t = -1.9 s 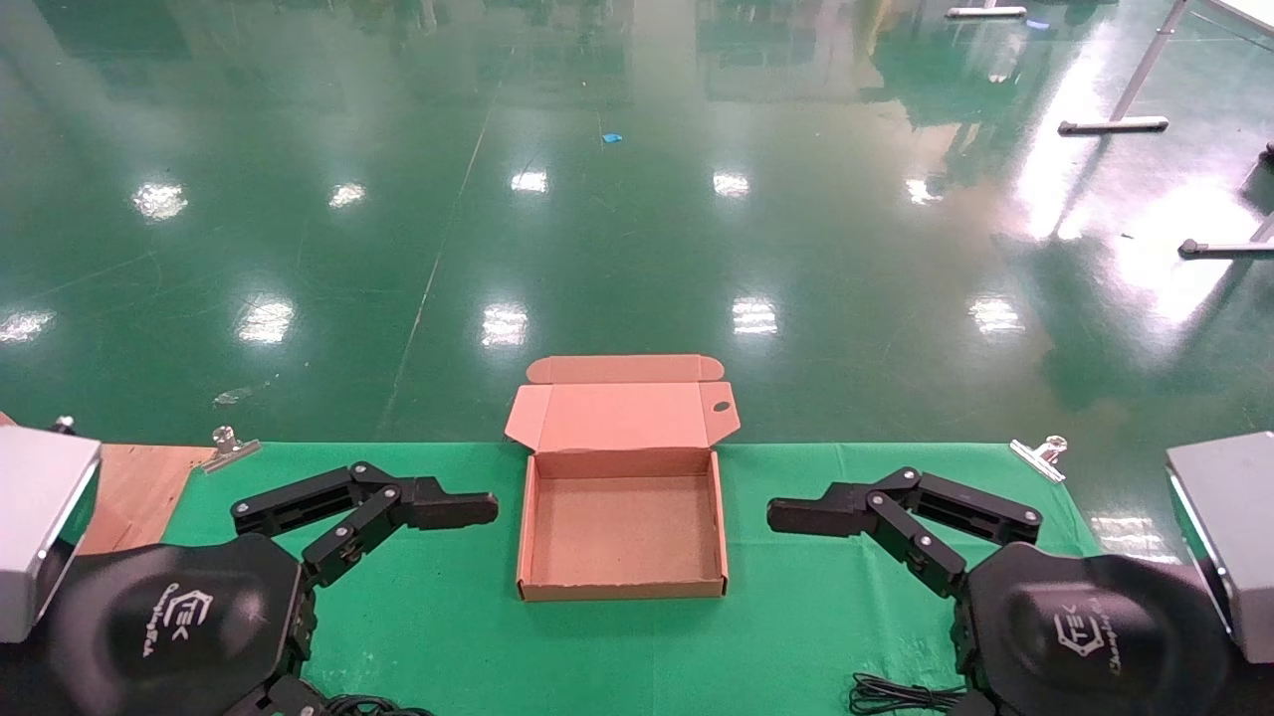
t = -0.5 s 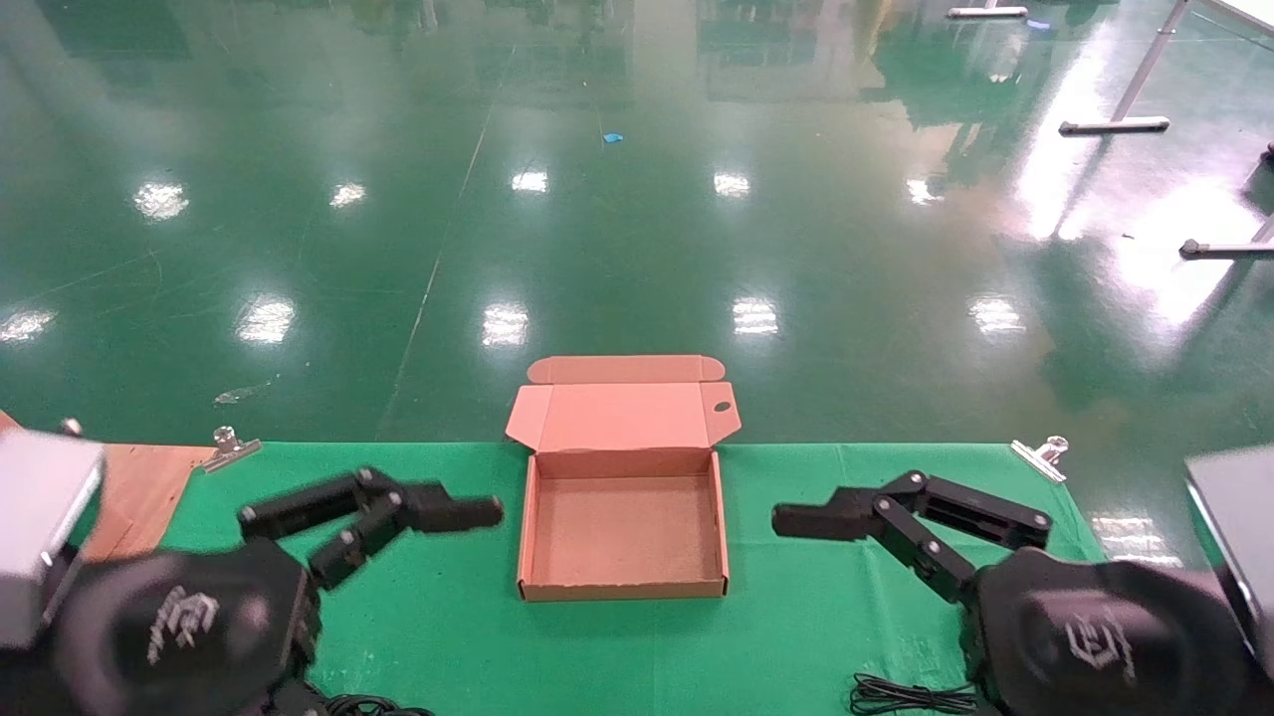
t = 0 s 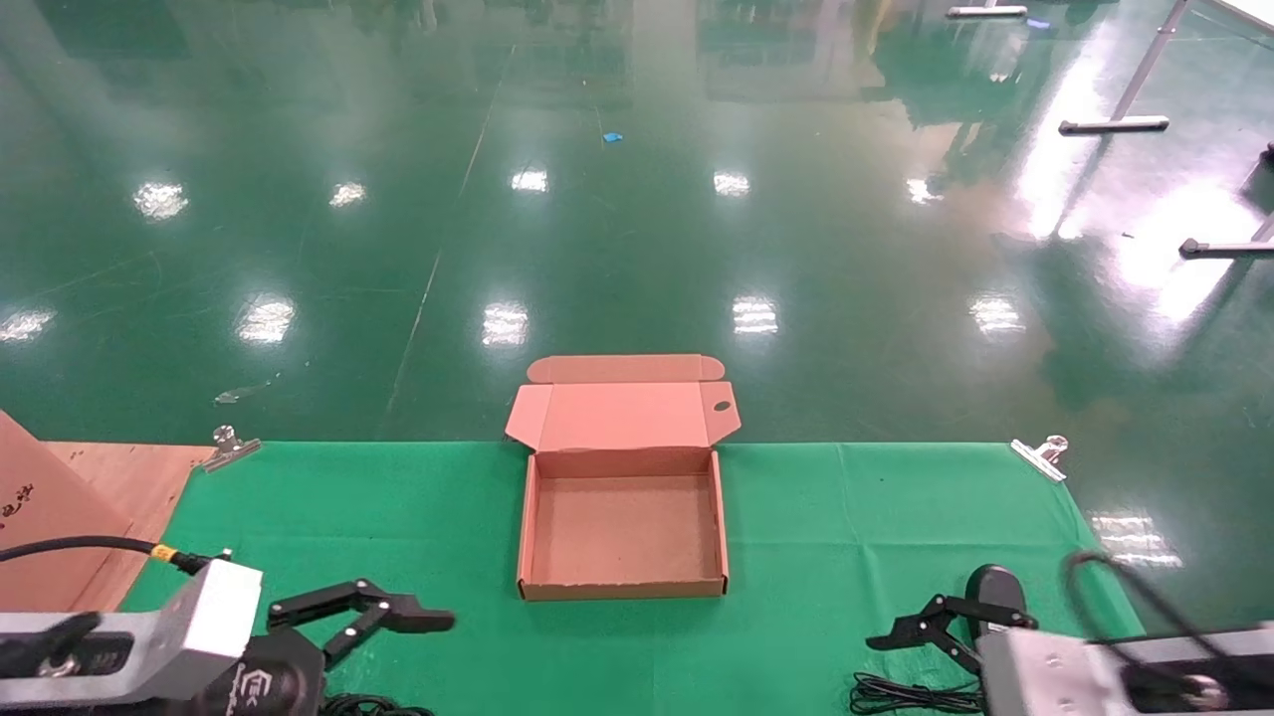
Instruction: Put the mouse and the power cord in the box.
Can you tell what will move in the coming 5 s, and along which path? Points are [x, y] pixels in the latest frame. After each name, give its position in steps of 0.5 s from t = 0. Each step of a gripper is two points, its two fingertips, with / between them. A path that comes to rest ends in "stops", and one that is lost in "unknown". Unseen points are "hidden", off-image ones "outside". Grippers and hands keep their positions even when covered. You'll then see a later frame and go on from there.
black wired mouse: [995, 603] [995, 603] [995, 603] [995, 603] [995, 603] [978, 595] [890, 558] [803, 521] [733, 486] [737, 458] [754, 473]
bundled black power cord: [358, 710] [358, 710] [358, 710] [358, 710] [358, 710] [368, 695] [419, 619] [469, 542] [515, 465] [541, 382] [580, 331]
robot's left gripper: outside/[441, 626] outside/[381, 645] outside/[374, 656] outside/[378, 664] outside/[366, 687] outside/[362, 710] outside/[354, 713] [379, 646]/[386, 626] [512, 429]/[519, 409] [548, 339]/[555, 316] [577, 329]/[578, 309]
robot's right gripper: outside/[881, 678] outside/[929, 635] outside/[903, 645] outside/[909, 652] outside/[908, 664] outside/[910, 697] [914, 714]/[910, 702] [875, 574]/[873, 567] [792, 380]/[790, 372] [769, 312]/[768, 303] [778, 372]/[776, 363]

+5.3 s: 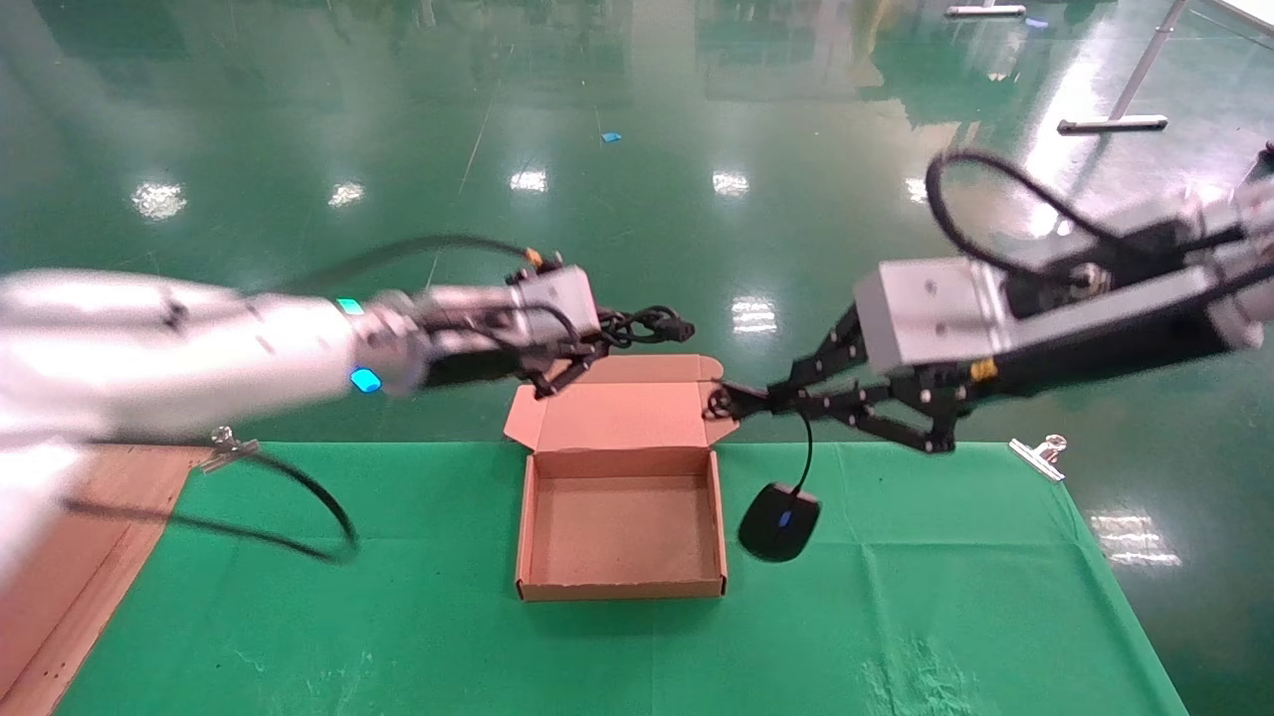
black wired mouse: [778, 521] [838, 565] [827, 562] [808, 554] [757, 530] [705, 507] [683, 499] [681, 502] [685, 510] stops
bundled black power cord: [613, 328] [589, 374] [606, 442] [618, 500] [615, 516] [612, 533] stops
robot's left gripper: [604, 340]/[601, 324] [623, 434]/[621, 420] [621, 506]/[622, 491] [620, 502]/[621, 482] [587, 460]/[580, 412] [473, 456]/[456, 378] [439, 464]/[414, 382] [437, 463]/[411, 381] [442, 465]/[416, 383] [470, 477]/[443, 389] [489, 506]/[465, 404]
robot's right gripper: [792, 426]/[790, 417] [813, 481]/[811, 473] [810, 479]/[809, 471] [792, 471]/[790, 463] [710, 432]/[709, 425] [664, 434]/[662, 427] [645, 459]/[644, 452] [626, 476]/[625, 468] [630, 486]/[626, 460] [612, 542]/[617, 480] [614, 574]/[635, 485]

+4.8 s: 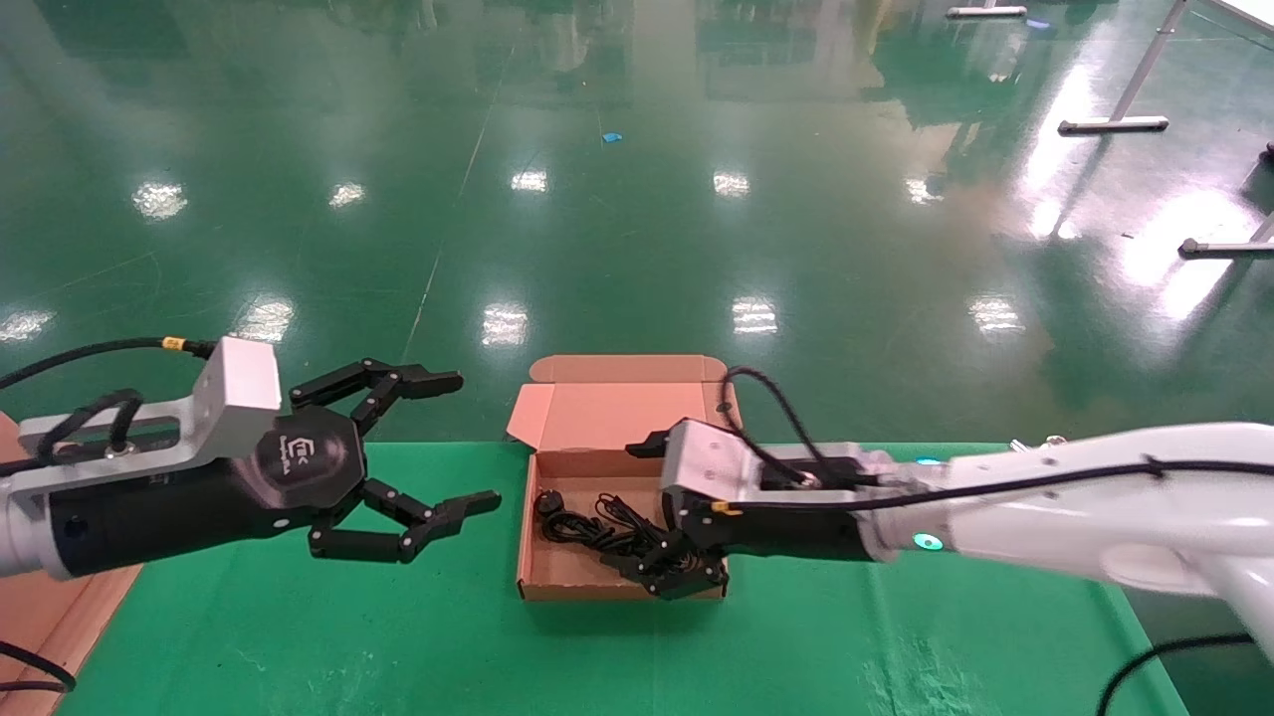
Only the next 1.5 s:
robot's left gripper: [484, 492]/[458, 396] [492, 536]/[472, 422] [484, 629]/[476, 479] outside/[476, 541]
robot's right gripper: [609, 564]/[624, 485] [636, 587]/[662, 486] [712, 654]/[730, 514] outside/[790, 580]

